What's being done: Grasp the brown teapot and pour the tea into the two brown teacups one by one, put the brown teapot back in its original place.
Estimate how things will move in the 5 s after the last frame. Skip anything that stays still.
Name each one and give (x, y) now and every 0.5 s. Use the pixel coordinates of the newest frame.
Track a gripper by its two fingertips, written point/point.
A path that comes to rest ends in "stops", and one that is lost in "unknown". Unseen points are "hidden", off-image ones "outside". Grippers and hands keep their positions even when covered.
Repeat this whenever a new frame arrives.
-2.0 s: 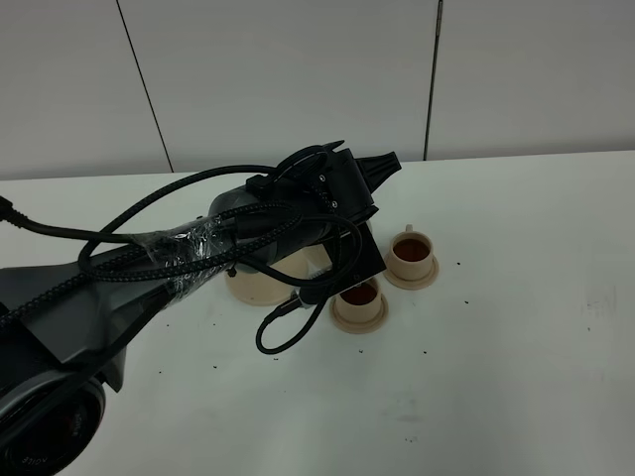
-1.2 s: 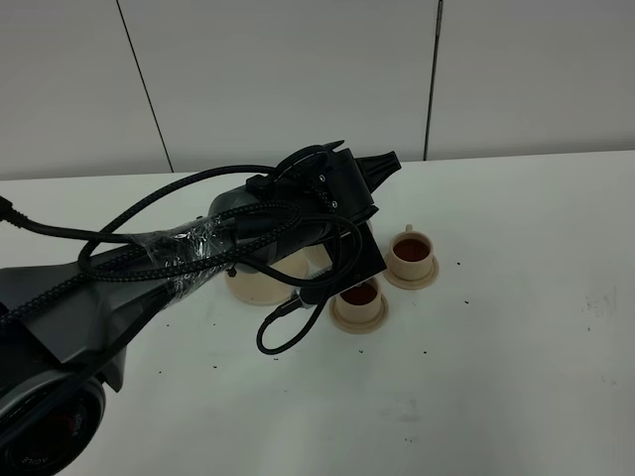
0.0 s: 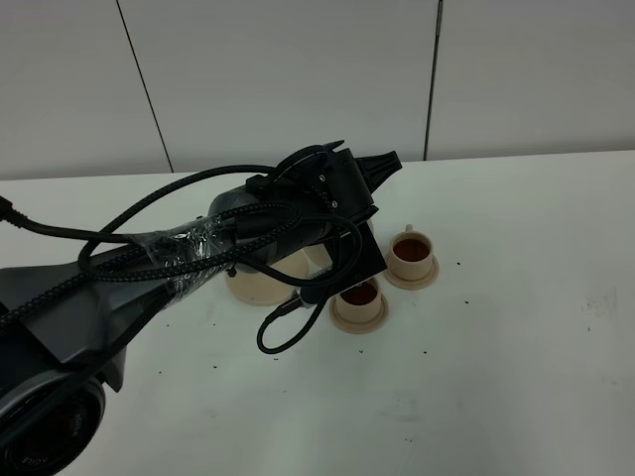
brown teapot: (337, 236) (337, 236) (337, 236) (337, 236) (337, 236) (336, 238) (331, 240) (325, 242) (306, 248) (284, 255) (286, 263)
black robot gripper: (313, 219)/(315, 209) (313, 219)/(315, 209) (313, 219)/(315, 209) (313, 219)/(315, 209) (312, 220)/(313, 210) (309, 223)/(310, 213) (299, 229)/(299, 219) (285, 235)/(286, 225) (264, 243)/(265, 233) (242, 252)/(243, 242) (243, 261)/(244, 251)

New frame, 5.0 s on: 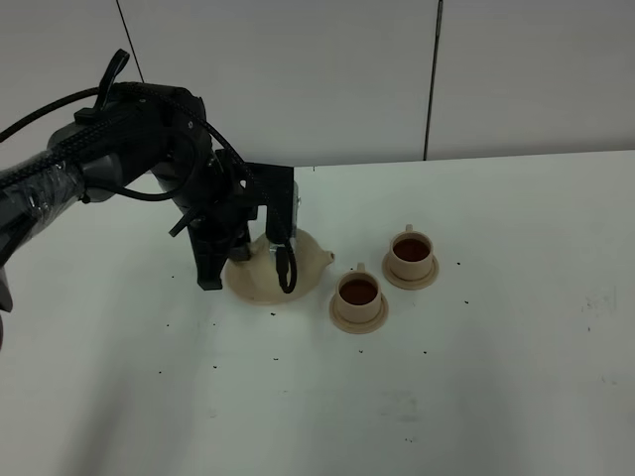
brown teapot: (286, 263) (295, 261) (293, 264) (289, 266) (271, 251) (256, 224) (249, 228) (271, 253) (263, 257) (258, 258) (256, 259)
black robot gripper: (243, 261)/(244, 251) (254, 262)/(254, 252) (251, 263)/(251, 253) (247, 264)/(248, 254) (230, 254)/(230, 244) (219, 253)/(213, 245) (217, 255)/(210, 248) (240, 280)/(233, 273) (232, 283)/(225, 276) (226, 283)/(219, 276) (224, 283)/(217, 276)

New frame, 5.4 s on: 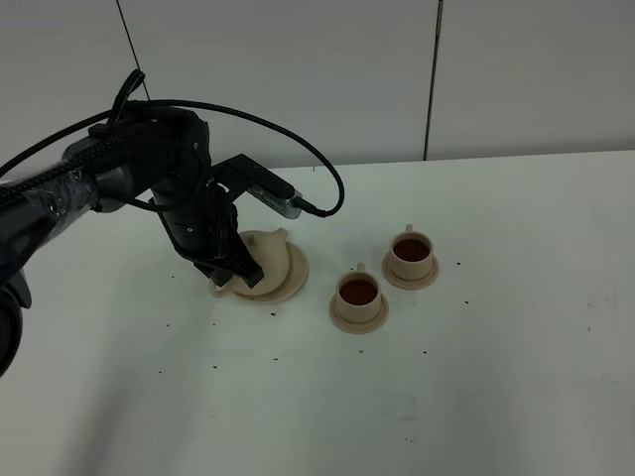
black robot gripper: (221, 287)/(214, 280) (223, 289)/(216, 282) (226, 297)/(206, 282) (181, 287)/(158, 275) (117, 281)/(91, 274) (39, 332)/(24, 329) outside outside outside outside outside

